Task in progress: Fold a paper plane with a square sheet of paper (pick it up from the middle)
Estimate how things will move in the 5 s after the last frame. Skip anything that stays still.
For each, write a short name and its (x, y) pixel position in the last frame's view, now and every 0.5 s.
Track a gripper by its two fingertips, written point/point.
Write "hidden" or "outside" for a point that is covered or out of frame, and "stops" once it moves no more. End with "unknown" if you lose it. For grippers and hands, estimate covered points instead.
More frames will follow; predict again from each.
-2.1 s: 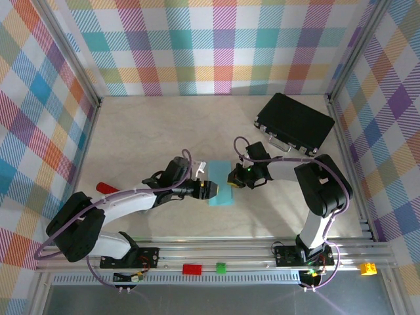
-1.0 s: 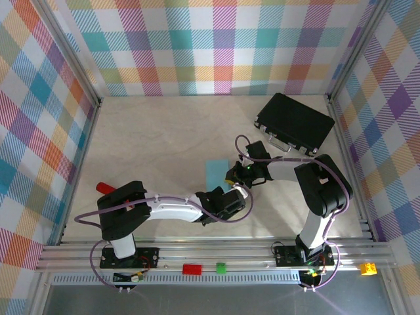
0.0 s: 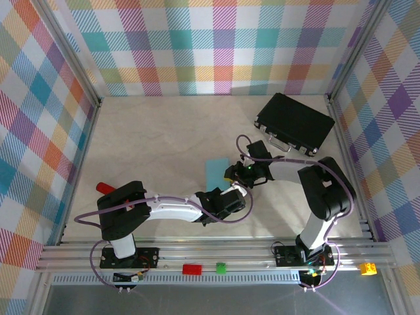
robot's left gripper: (224, 196)/(224, 196) (223, 188)/(223, 188) (229, 183)/(229, 183) (227, 187)/(227, 187) (221, 185)/(221, 185) (215, 184)/(215, 184) stops
robot's right gripper: (224, 178)/(230, 183) (248, 177)/(256, 182) (241, 183)/(241, 183) (231, 188)/(231, 188) (232, 189)/(232, 190) (232, 189)/(232, 190) (232, 189)/(232, 190) (228, 186)/(230, 187) (232, 192)/(232, 192) stops

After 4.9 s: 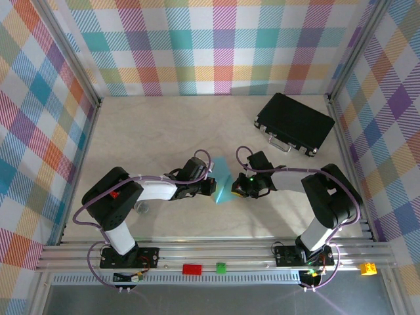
robot's right gripper: (232, 192)/(232, 192) (232, 192)/(232, 192) (232, 192)/(232, 192) (232, 192)/(232, 192) (224, 181)/(224, 181) (219, 180)/(219, 180) (222, 185)/(222, 185) (225, 180)/(225, 180) (230, 177)/(230, 177) (233, 174)/(233, 174) (235, 170)/(235, 171)

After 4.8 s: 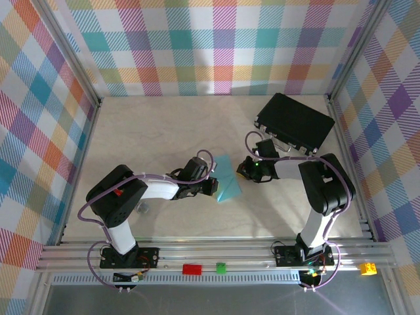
robot's left gripper: (216, 185)/(216, 185) (216, 185)/(216, 185) (215, 184)/(218, 185) (217, 178)/(218, 178) (227, 189)/(227, 189) (225, 196)/(225, 196) (224, 195)/(224, 195) (226, 193)/(226, 193) (218, 202)/(218, 202) (220, 193)/(220, 193) (224, 190)/(224, 190)
robot's right gripper: (237, 172)/(237, 172) (225, 178)/(226, 178) (227, 182)/(227, 182) stops

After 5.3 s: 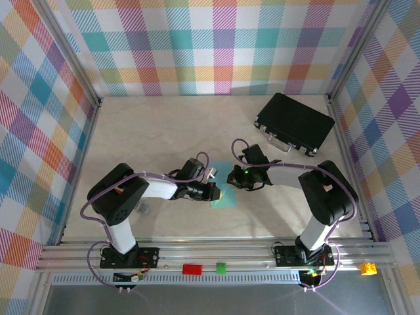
robot's left gripper: (220, 196)/(220, 196) (219, 198)/(219, 198) (218, 198)/(218, 198) (218, 198)/(218, 198) (219, 196)/(219, 196) (221, 198)/(221, 198) (211, 207)/(211, 207) (218, 199)/(218, 199) stops
robot's right gripper: (227, 183)/(227, 183) (224, 190)/(224, 190) (231, 181)/(231, 182) (223, 185)/(224, 185) (225, 188)/(225, 188) (225, 188)/(226, 188) (225, 187)/(226, 187) (225, 186)/(225, 187) (218, 189)/(219, 189) (225, 188)/(225, 189) (233, 179)/(233, 179)

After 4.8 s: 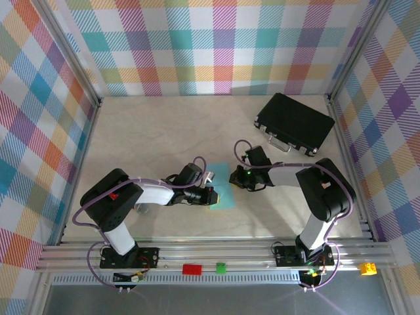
light blue paper: (220, 186) (219, 186) (218, 187) (217, 187) (217, 186) (218, 187) (218, 188) (225, 180) (235, 169) (230, 179) (217, 186)
robot's left gripper: (218, 200)/(218, 200) (218, 193)/(218, 193) (216, 192)/(216, 192) (216, 193)/(216, 193) (216, 192)/(216, 192) (217, 192)/(217, 192) (217, 193)/(217, 193) (215, 188)/(217, 188) (191, 176)/(198, 175) (152, 179)/(162, 174) (162, 182)/(169, 178)
robot's right gripper: (230, 182)/(230, 182) (228, 180)/(232, 182) (227, 198)/(232, 201) (223, 202)/(229, 205) (218, 188)/(225, 193) (223, 186)/(228, 189) (223, 185)/(225, 186) (227, 183)/(227, 183) (240, 166)/(240, 165) (221, 178)/(223, 177) (206, 177)/(213, 178)

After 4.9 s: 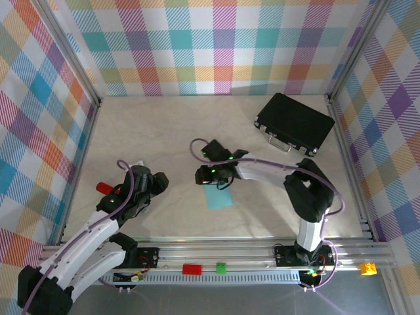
robot's left gripper: (155, 181)/(164, 177) (189, 187)/(194, 185) (201, 190)/(207, 187) (205, 190)/(210, 187) (208, 189)/(210, 188) (210, 186)/(210, 185) (211, 185)/(211, 185) (211, 185)/(211, 185) (211, 185)/(211, 185) (211, 185)/(211, 185) (206, 187)/(210, 184)
robot's right gripper: (199, 181)/(209, 181) (219, 181)/(220, 182) (223, 188)/(224, 188) (223, 187)/(224, 188) (222, 186)/(224, 188) (223, 178)/(228, 182) (208, 205)/(216, 195) (213, 204)/(219, 194) (215, 201)/(218, 195) (214, 200)/(215, 198) (214, 200)/(215, 199)

